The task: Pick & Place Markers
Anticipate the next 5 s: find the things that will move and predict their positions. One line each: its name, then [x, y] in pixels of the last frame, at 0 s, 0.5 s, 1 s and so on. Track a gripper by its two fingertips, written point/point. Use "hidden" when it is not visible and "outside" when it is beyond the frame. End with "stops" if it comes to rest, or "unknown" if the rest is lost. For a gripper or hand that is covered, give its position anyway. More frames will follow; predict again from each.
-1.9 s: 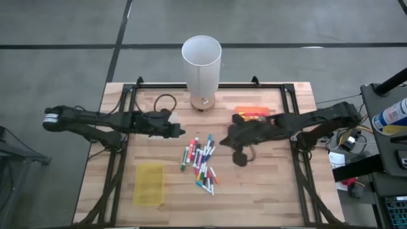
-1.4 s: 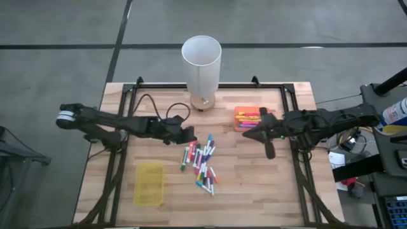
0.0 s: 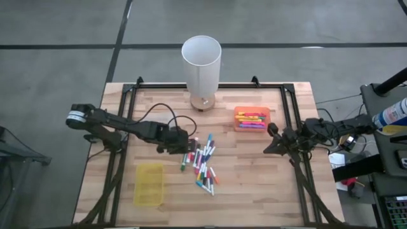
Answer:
green-capped marker: [184, 159] [184, 159] [184, 159] [184, 159] [184, 158] [184, 158] [182, 156] [177, 150] [162, 135] [154, 119] [151, 118]
robot's left gripper: [184, 152]/[189, 152] [184, 154]/[189, 154] [185, 158]/[190, 159] [183, 158]/[187, 159] [182, 155]/[187, 156] [181, 155]/[185, 156] [182, 154]/[184, 155] [182, 151]/[183, 153] [165, 128]/[166, 130] [158, 118]/[159, 120] [154, 118]/[155, 120]

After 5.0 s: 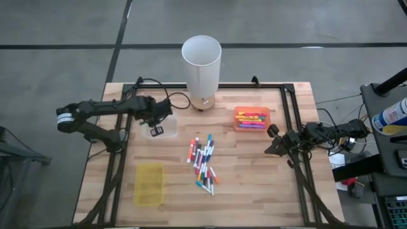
green-capped marker: [151, 118] [160, 128] [162, 129] stops
robot's left gripper: [154, 118]/[155, 120] [153, 117]/[156, 122] [153, 116]/[157, 121] [162, 124]/[166, 128] [178, 138]/[181, 142] [188, 148]/[192, 152] [188, 150]/[192, 153] [188, 151]/[193, 154] [185, 151]/[190, 155] stops

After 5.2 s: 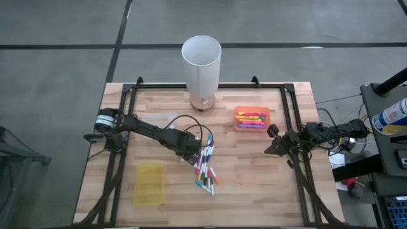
red-orange marker: [189, 151] hidden hidden hidden [155, 124] [155, 125] stops
robot's left gripper: [183, 151]/[188, 155] [183, 151]/[188, 155] [184, 153]/[186, 155] [170, 137]/[172, 139] [157, 126]/[158, 128] [152, 127]/[154, 129] [151, 125]/[154, 128] [149, 125]/[153, 129] [155, 120]/[160, 124] [178, 130]/[181, 134] [193, 144]/[196, 148]

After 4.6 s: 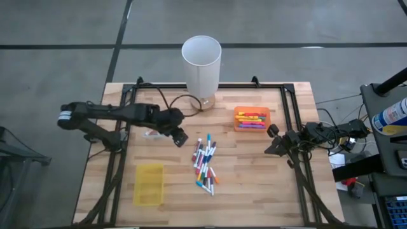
magenta-capped marker: [196, 149] [196, 149] [196, 149] [196, 149] [196, 149] [192, 149] [188, 148] [181, 143] [163, 128] [156, 124] [158, 128]
robot's left gripper: [182, 132]/[185, 136] [193, 145]/[197, 149] [193, 143]/[197, 147] [196, 145]/[200, 149] [193, 144]/[197, 148] [191, 145]/[195, 149] [188, 148]/[190, 150] [186, 144]/[187, 145] [164, 120]/[166, 122] [156, 123]/[157, 125] [158, 122]/[160, 126]

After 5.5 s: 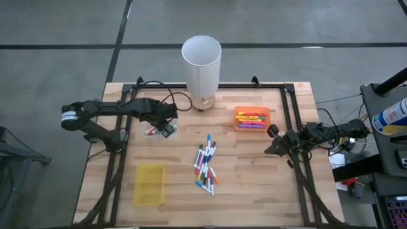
robot's left gripper: [160, 121]/[163, 125] [175, 125]/[179, 128] [191, 132]/[194, 136] [203, 141]/[207, 143] [203, 157]/[207, 160] [201, 152]/[205, 156] [198, 146]/[202, 150] [195, 148]/[199, 152] [194, 156]/[197, 160] [188, 157]/[191, 161] [186, 158]/[187, 160]

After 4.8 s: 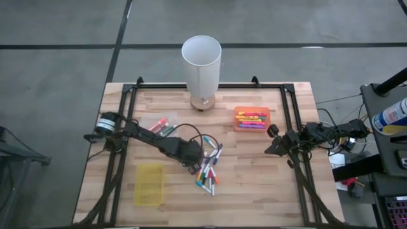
robot's left gripper: [189, 159]/[190, 161] [182, 148]/[183, 150] [165, 128]/[166, 130] [150, 128]/[151, 130] [155, 127]/[156, 129] [159, 125]/[160, 129] [158, 124]/[161, 129] [166, 126]/[170, 130] [181, 139]/[185, 143] [195, 150]/[198, 153] [198, 157]/[202, 161]

